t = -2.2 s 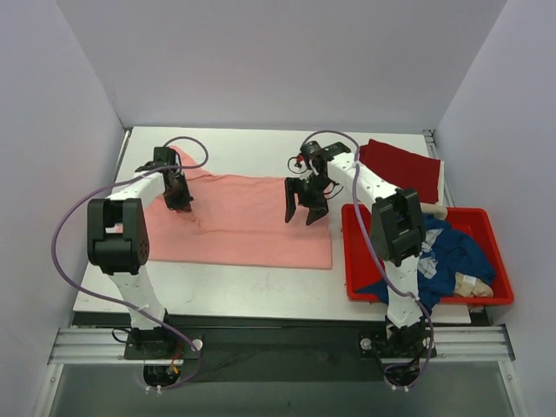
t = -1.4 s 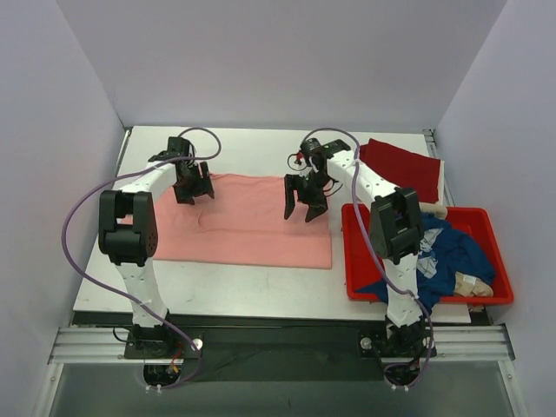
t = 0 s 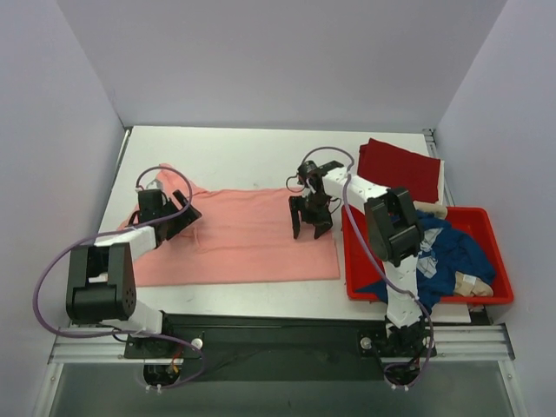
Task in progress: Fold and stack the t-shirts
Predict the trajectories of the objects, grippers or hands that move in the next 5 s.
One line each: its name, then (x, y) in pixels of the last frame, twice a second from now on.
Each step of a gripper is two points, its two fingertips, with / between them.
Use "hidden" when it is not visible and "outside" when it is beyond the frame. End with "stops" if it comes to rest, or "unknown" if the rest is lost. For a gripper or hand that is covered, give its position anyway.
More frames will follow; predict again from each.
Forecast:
pink t-shirt: (223, 237) (222, 253) (222, 256) (222, 256) (222, 256) (222, 256) (222, 256) (222, 256) (222, 256) (222, 254) (222, 239)
robot's left gripper: (182, 228)/(199, 215) (177, 245)/(195, 231) (168, 207)/(188, 193) (169, 203)/(189, 189) (163, 196)/(183, 184) (156, 195)/(176, 183) (156, 192)/(170, 183) (153, 185)/(162, 180) (156, 181)/(160, 178) (158, 179)/(158, 179) (156, 147)/(156, 147)
robot's right gripper: (295, 238)/(315, 238) (296, 262)/(317, 260) (300, 235)/(321, 234) (317, 202)/(332, 203) (320, 206)/(331, 206) (326, 207)/(329, 207) (326, 207)/(328, 207) (326, 207)/(328, 207) (326, 207)/(328, 207) (326, 207)/(328, 207) (324, 183)/(326, 184)

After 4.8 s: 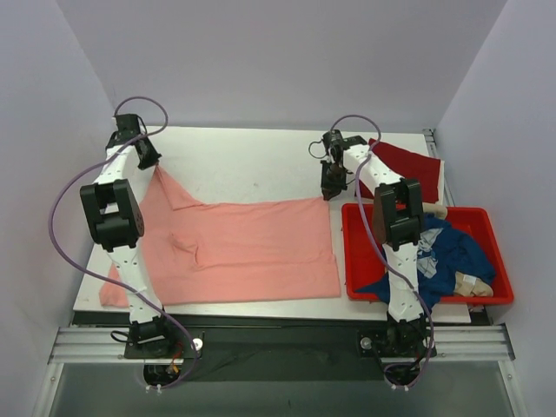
pink t-shirt: (222, 249) (222, 228) (222, 231) (222, 238) (222, 241) (222, 242) (222, 243) (222, 243) (225, 238) (229, 231) (231, 228)
robot's left gripper: (156, 163)/(156, 163) (156, 148)/(156, 148) (139, 173)/(139, 173) (137, 199)/(137, 199) (132, 206)/(132, 206) (133, 210)/(133, 210) (136, 220)/(136, 220) (142, 227)/(142, 227) (145, 227)/(145, 227) (154, 224)/(154, 224) (145, 225)/(145, 225)
robot's right gripper: (325, 199)/(328, 199) (323, 175)/(325, 175) (320, 186)/(322, 187) (328, 200)/(330, 201) (328, 215)/(331, 215) (330, 223)/(332, 223) (318, 227)/(334, 225) (298, 235)/(312, 233) (298, 217)/(311, 217) (301, 192)/(315, 192) (253, 195)/(267, 192)

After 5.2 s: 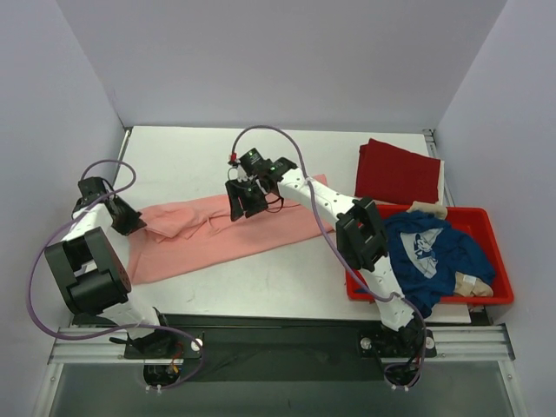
pink t-shirt: (231, 228) (232, 228) (246, 223) stops
robot's left gripper: (144, 224)/(144, 224) (154, 238)/(154, 238) (170, 239)/(170, 239) (166, 225)/(166, 225) (165, 228)/(165, 228) (166, 227)/(166, 227) (167, 226)/(167, 226) (168, 226)/(168, 226) (168, 225)/(168, 225) (178, 232)/(178, 232) (188, 242)/(188, 242)
robot's right gripper: (234, 219)/(247, 215) (252, 222)/(265, 219) (268, 211)/(281, 210) (244, 220)/(256, 216) (217, 222)/(228, 218) (205, 231)/(216, 227) (204, 232)/(215, 228) (207, 233)/(214, 229) (210, 232)/(213, 230) (222, 224)/(224, 223) (238, 228)/(241, 228)

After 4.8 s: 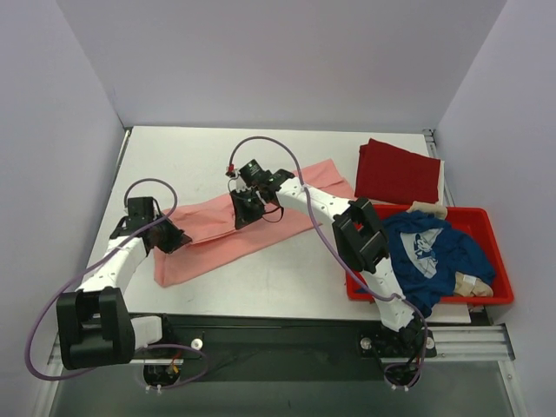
pink t-shirt: (246, 223) (246, 223) (246, 223) (246, 223) (246, 223) (246, 223) (246, 223) (246, 223) (246, 223) (246, 223) (238, 215)
robot's left gripper: (189, 239)/(189, 239) (189, 248)/(191, 246) (174, 242)/(186, 225) (154, 230)/(164, 217) (156, 225)/(161, 218) (161, 220)/(161, 219) (153, 225)/(153, 225) (150, 223)/(151, 222) (147, 203)/(152, 197) (205, 223)/(210, 219) (195, 217)/(199, 213)
robot's right gripper: (237, 228)/(239, 227) (239, 230)/(241, 229) (240, 233)/(247, 231) (255, 216)/(271, 211) (289, 187)/(305, 186) (299, 189)/(315, 188) (306, 187)/(323, 188) (307, 187)/(323, 188) (303, 183)/(319, 183) (299, 176)/(315, 176) (298, 193)/(313, 194)

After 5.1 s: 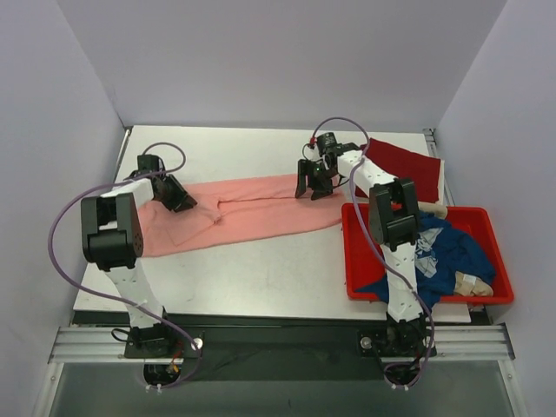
robot's left gripper: (192, 207)/(195, 203) (190, 191)/(195, 187) (190, 181)/(195, 177) (198, 209)/(202, 204) (197, 194)/(202, 191) (203, 187)/(208, 185) (214, 180)/(220, 179) (219, 174)/(227, 173) (208, 183)/(220, 182) (216, 267)/(228, 264) (208, 283)/(221, 279)
robot's right gripper: (296, 198)/(311, 200) (287, 217)/(303, 217) (295, 196)/(311, 197) (298, 211)/(313, 213) (286, 240)/(302, 240) (268, 259)/(283, 258) (252, 268)/(267, 267) (244, 264)/(259, 261) (280, 267)/(296, 264) (284, 284)/(298, 280) (280, 291)/(289, 288)

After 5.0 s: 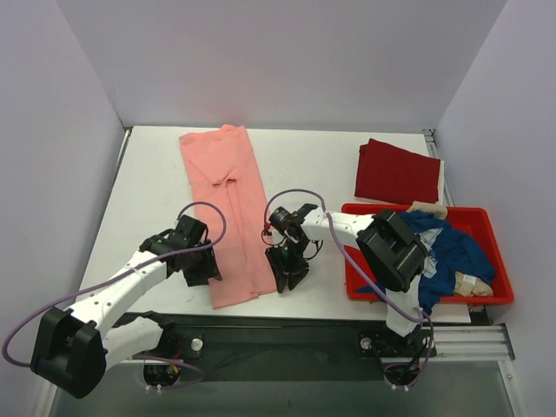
pink t-shirt: (232, 217) (232, 217) (232, 217) (232, 217) (232, 217) (233, 219) (234, 220) (239, 226) (238, 213) (237, 208) (237, 205)
robot's left gripper: (208, 282)/(221, 278) (210, 298)/(223, 293) (210, 301)/(220, 297) (211, 304)/(217, 302) (216, 304)/(216, 304) (215, 301)/(215, 301) (217, 304)/(217, 304) (221, 303)/(221, 303) (224, 275)/(224, 275) (218, 246)/(218, 246) (211, 229)/(211, 229)
robot's right gripper: (280, 291)/(290, 288) (282, 288)/(287, 286) (282, 287)/(286, 286) (282, 287)/(286, 286) (282, 287)/(286, 286) (285, 288)/(288, 287) (289, 288)/(292, 287) (299, 288)/(302, 287) (288, 240)/(291, 240) (271, 211)/(274, 211) (269, 203)/(272, 203)

